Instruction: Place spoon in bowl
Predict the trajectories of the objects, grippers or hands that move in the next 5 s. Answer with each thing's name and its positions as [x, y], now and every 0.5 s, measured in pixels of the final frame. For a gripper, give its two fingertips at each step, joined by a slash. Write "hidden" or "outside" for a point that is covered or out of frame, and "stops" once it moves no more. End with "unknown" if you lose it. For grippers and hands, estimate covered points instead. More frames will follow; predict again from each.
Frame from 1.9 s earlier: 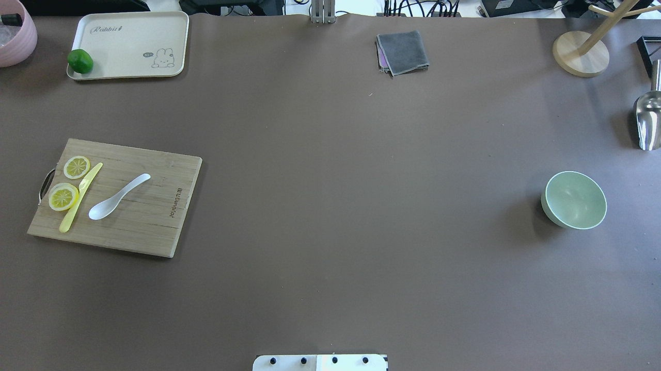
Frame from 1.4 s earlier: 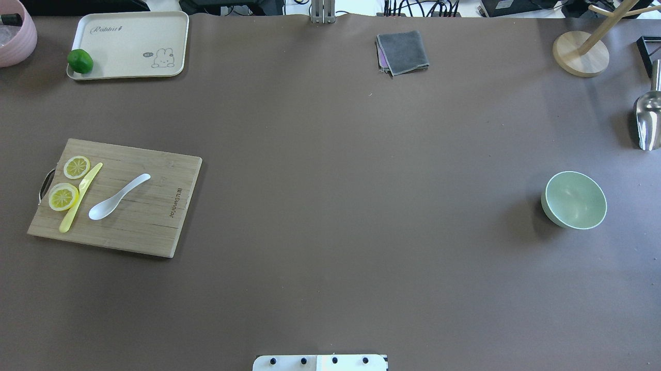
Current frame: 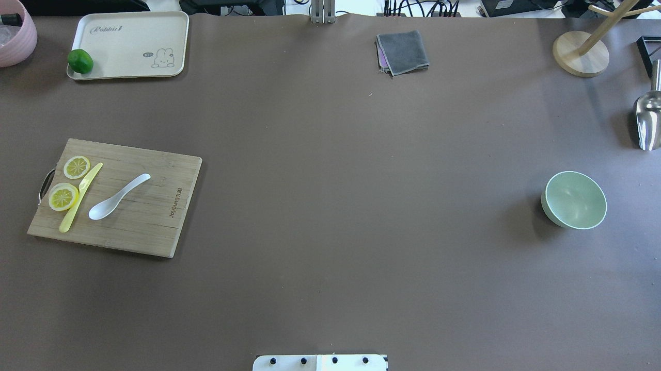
light green bowl: [574, 200] [574, 200] [574, 200] [574, 200] [573, 200] [567, 198] [548, 194] [504, 171] [437, 155] [368, 160] [329, 168]
robot's right gripper: outside outside [602, 159]/[646, 161] [583, 182]/[625, 183] [578, 199]/[619, 200] [583, 202]/[602, 203] [574, 200]/[577, 201] [533, 178]/[535, 178] [464, 163]/[466, 164] [394, 169]/[396, 170] [354, 177]/[356, 178]

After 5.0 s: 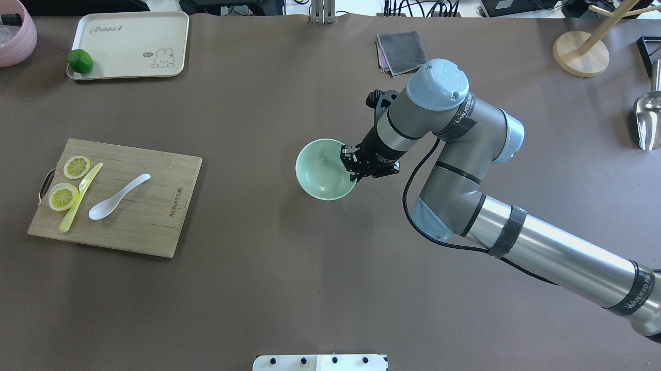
light green bowl: [326, 169] [323, 174] [320, 179] stops
robot's left gripper: outside outside outside outside [22, 161]/[62, 158] [72, 178]/[110, 183] [94, 172]/[129, 186] [100, 165]/[130, 185] [108, 177]/[134, 198] [114, 186]/[136, 204] [115, 187]/[137, 205]
robot's right gripper: [354, 178]/[355, 179] [345, 190]/[347, 190] [340, 187]/[352, 190] [352, 163]/[387, 174] [388, 150]/[422, 164] [409, 148]/[443, 162] [413, 150]/[447, 164] [414, 151]/[448, 165] stops

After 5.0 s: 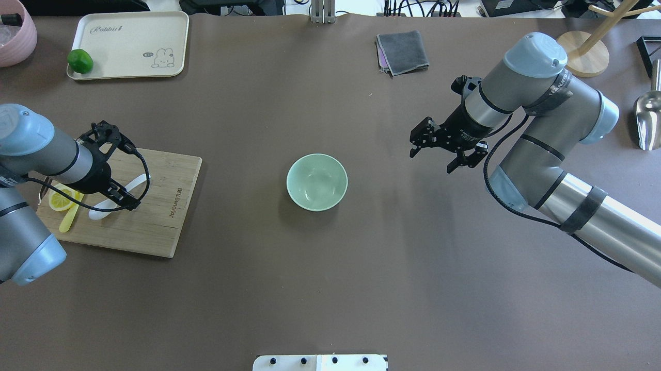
white ceramic spoon: [117, 198] [122, 199] [128, 200] [155, 195] [200, 184] [248, 190] [283, 187] [305, 183] [309, 178] [310, 175] [310, 172]
robot's left gripper: [116, 187]/[137, 205] [124, 191]/[136, 201] [137, 195]/[139, 197] [164, 187]/[166, 189] [209, 178]/[211, 178] [253, 181]/[256, 181] [291, 173]/[293, 173] [308, 176]/[310, 175] [310, 169]/[313, 168] [311, 165]/[313, 165] [311, 162]/[313, 161]
robot's right gripper: [413, 155]/[447, 169] [414, 154]/[447, 168] [415, 151]/[448, 166] [417, 147]/[451, 162] stops

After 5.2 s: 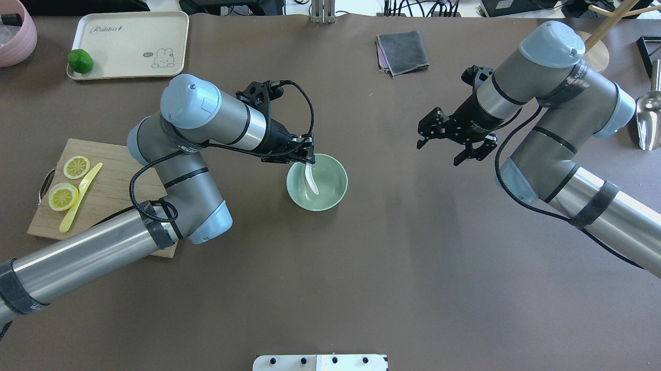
robot's left gripper: [310, 161]/[313, 161] [305, 161]/[317, 158] [289, 156]/[321, 146] [204, 114]/[236, 95] [33, 55]/[69, 42] outside outside outside outside outside outside
robot's right gripper: [420, 147]/[453, 162] [420, 147]/[453, 162] [422, 144]/[455, 160] [443, 138]/[477, 155] [511, 116]/[547, 129] [569, 129]/[614, 125] [627, 164]/outside [656, 178]/outside [651, 171]/outside [653, 176]/outside [660, 173]/outside

